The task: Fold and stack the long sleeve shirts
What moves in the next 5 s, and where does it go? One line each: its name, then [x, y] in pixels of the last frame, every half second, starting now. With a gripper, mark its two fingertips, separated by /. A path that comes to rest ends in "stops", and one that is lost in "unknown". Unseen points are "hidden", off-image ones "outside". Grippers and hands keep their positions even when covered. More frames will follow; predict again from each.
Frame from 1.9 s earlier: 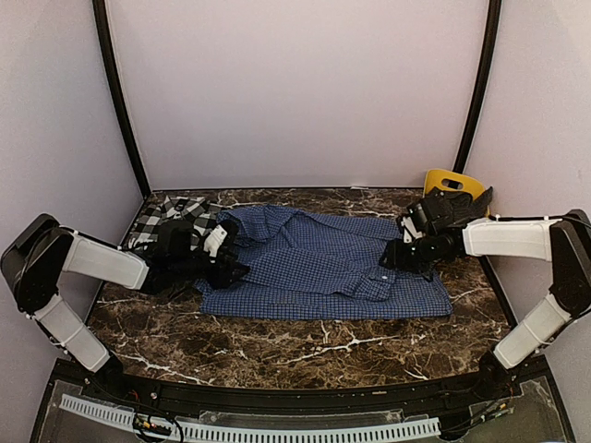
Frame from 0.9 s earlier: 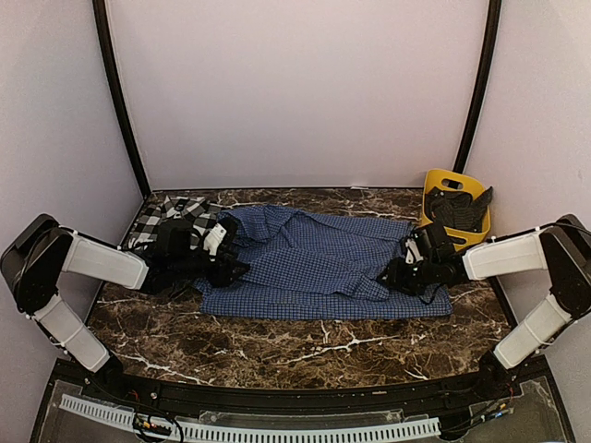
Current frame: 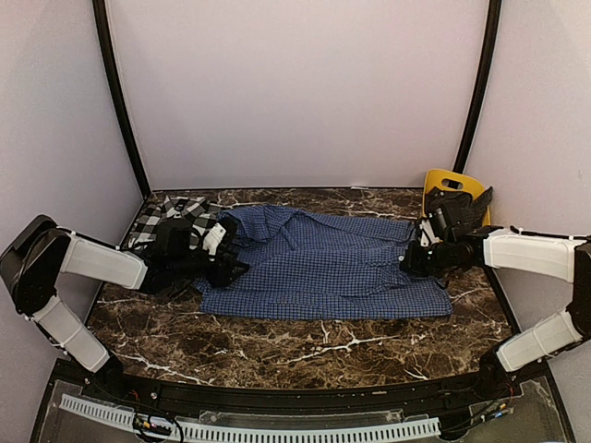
robot's left gripper: [237, 256]/[249, 268] [239, 255]/[250, 268] [234, 266]/[248, 277] [233, 274]/[245, 282] [233, 274]/[246, 283] [240, 257]/[254, 268] [274, 254]/[285, 260] [271, 272]/[283, 275] [262, 266]/[280, 271] [255, 252]/[275, 259] [253, 256]/[272, 263]
robot's right gripper: [401, 267]/[401, 267] [404, 282]/[405, 282] [392, 265]/[392, 265] [394, 252]/[395, 253] [409, 280]/[412, 281] [394, 265]/[411, 266] [366, 280]/[379, 280] [374, 288]/[387, 287] [389, 289]/[407, 286] [402, 297]/[419, 296] [408, 298]/[409, 298]

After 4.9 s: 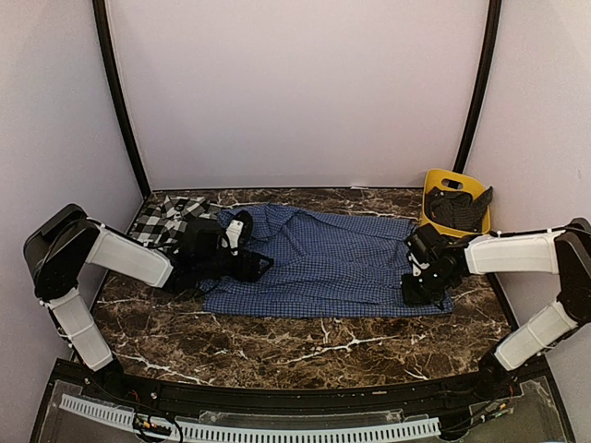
blue checked long sleeve shirt: [318, 266] [318, 266] [318, 266] [318, 266] [317, 267] [314, 277] [310, 291] [308, 293] [306, 295] [303, 294] [299, 289]
robot's left gripper: [254, 256]/[273, 263] [248, 251]/[268, 260] [244, 255]/[264, 266] [240, 275]/[258, 285] [229, 273]/[250, 281] [214, 293]/[236, 298] [206, 312]/[228, 314] [209, 265]/[235, 268] [210, 243]/[233, 244] [224, 244]/[227, 244] [222, 198]/[223, 198]
robot's right gripper: [407, 299]/[410, 299] [416, 289]/[416, 289] [420, 295]/[421, 295] [413, 290]/[424, 289] [385, 292]/[395, 290] [379, 308]/[390, 308] [392, 326]/[403, 326] [381, 291]/[393, 290] [370, 286]/[381, 283] [369, 287]/[380, 284] [379, 278]/[390, 276]

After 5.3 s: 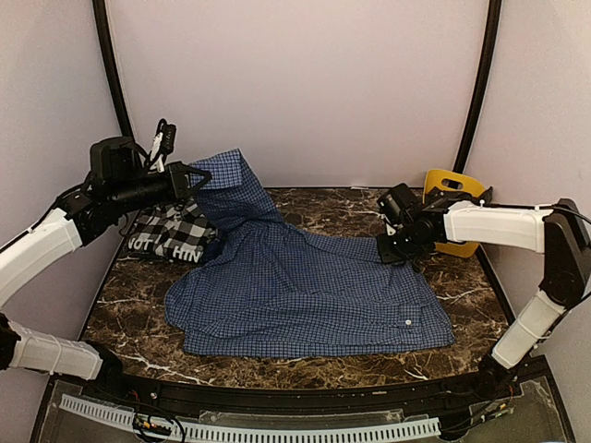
robot's left gripper: [209, 176]/[210, 176] [208, 160]/[208, 160] [200, 161]/[201, 160] [205, 166]/[205, 166] [208, 171]/[208, 171] [210, 182]/[211, 182] [211, 184]/[212, 184] [211, 186]/[212, 186] [211, 187]/[212, 187] stops
robot's right gripper: [382, 255]/[393, 252] [381, 258]/[393, 256] [385, 263]/[401, 259] [391, 258]/[405, 256] [401, 256]/[402, 256] [403, 242]/[404, 242] [398, 256]/[411, 255] [397, 260]/[406, 259] [399, 259]/[404, 258] [403, 258]/[404, 258] [404, 257]/[404, 257]

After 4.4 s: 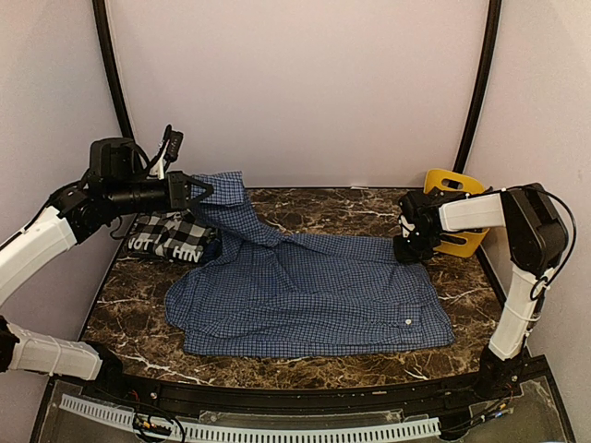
robot's right gripper: [402, 259]/[405, 258] [404, 258]/[404, 258] [405, 248]/[405, 248] [407, 249]/[407, 249] [405, 245]/[405, 245] [405, 247]/[405, 247] [403, 234]/[410, 233] [398, 247]/[407, 246] [396, 258]/[406, 257] [400, 257]/[401, 256] [403, 250]/[403, 250]

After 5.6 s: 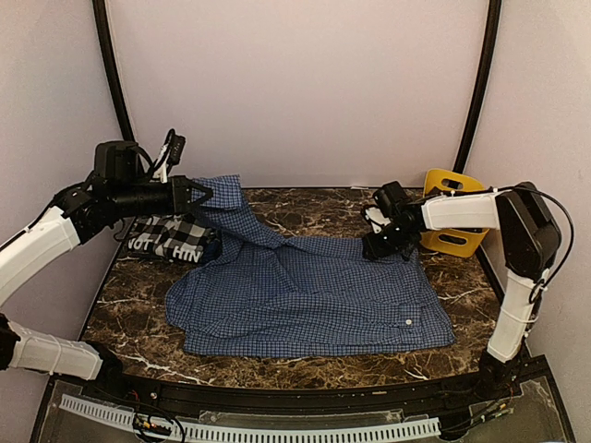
blue checked long sleeve shirt: [299, 290] [294, 279] [292, 274] [292, 274] [292, 274] [291, 274] [290, 275] [288, 278] [286, 281] stops
robot's left gripper: [211, 193]/[211, 193] [208, 132]/[208, 132] [212, 133]/[212, 133] [212, 133]/[212, 133] [212, 133]/[212, 133] [210, 135]/[210, 135] [187, 150]/[187, 150] [175, 165]/[175, 165] [172, 168]/[172, 168] [174, 176]/[175, 176] [175, 178]/[176, 178]
robot's right gripper: [365, 254]/[380, 249] [357, 249]/[373, 241] [352, 255]/[370, 243] [353, 257]/[370, 243] [362, 248]/[371, 240] [369, 239]/[370, 239] [382, 249]/[383, 249] [379, 244]/[379, 244] [389, 258]/[392, 254] [392, 282]/[401, 271] [407, 270]/[410, 266]

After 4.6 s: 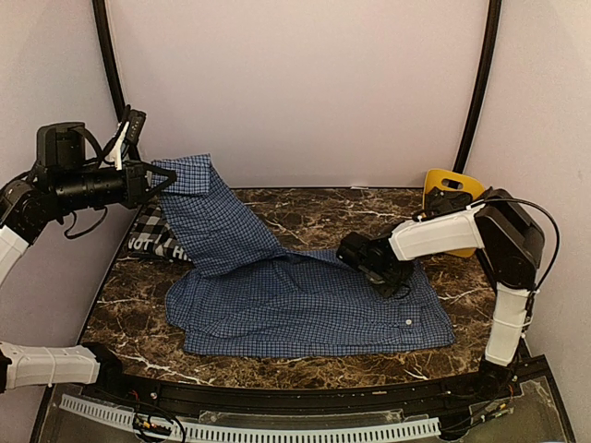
blue checked long sleeve shirt: [284, 284] [284, 285] [283, 286] [285, 290] [287, 293] [297, 298] [303, 303] [306, 305] stops
robot's left gripper: [175, 176]/[175, 176] [175, 178]/[176, 178] [175, 178]/[175, 178] [177, 192]/[178, 192] [180, 202]/[180, 202] [196, 217]/[197, 218] [207, 244]/[207, 244] [246, 251]/[246, 250] [265, 254]/[268, 250] [246, 233]/[259, 228] [220, 232]/[237, 229]
robot's right gripper: [395, 281]/[405, 270] [409, 267]/[410, 266] [414, 270]/[415, 270] [407, 285]/[412, 281] [419, 290]/[428, 284] [384, 270]/[395, 264] [374, 266]/[384, 260] [376, 245]/[389, 239] [343, 257]/[356, 250] [283, 260]/[299, 246] [253, 239]/[270, 231]

